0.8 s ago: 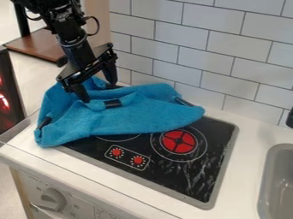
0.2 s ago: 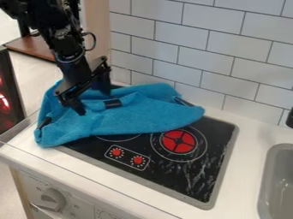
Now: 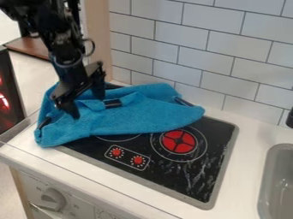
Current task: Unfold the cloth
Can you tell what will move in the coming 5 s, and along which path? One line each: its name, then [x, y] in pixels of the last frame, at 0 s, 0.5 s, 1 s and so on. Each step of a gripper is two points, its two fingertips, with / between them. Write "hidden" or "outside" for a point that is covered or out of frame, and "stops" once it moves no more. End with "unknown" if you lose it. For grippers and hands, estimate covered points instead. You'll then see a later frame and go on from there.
blue cloth: [114, 113] [114, 113] [114, 113] [114, 113] [114, 113] [114, 113] [114, 113] [115, 113] [117, 115] [118, 121] [119, 126]
black robot gripper: [76, 118]/[101, 99] [76, 116]/[99, 98] [80, 113]/[103, 94] [83, 111]/[100, 97] [85, 110]/[98, 99] [90, 109]/[98, 103] [96, 106]/[101, 103] [105, 106]/[111, 103] [118, 133]/[124, 128] [120, 163]/[128, 160] [114, 184]/[128, 178]

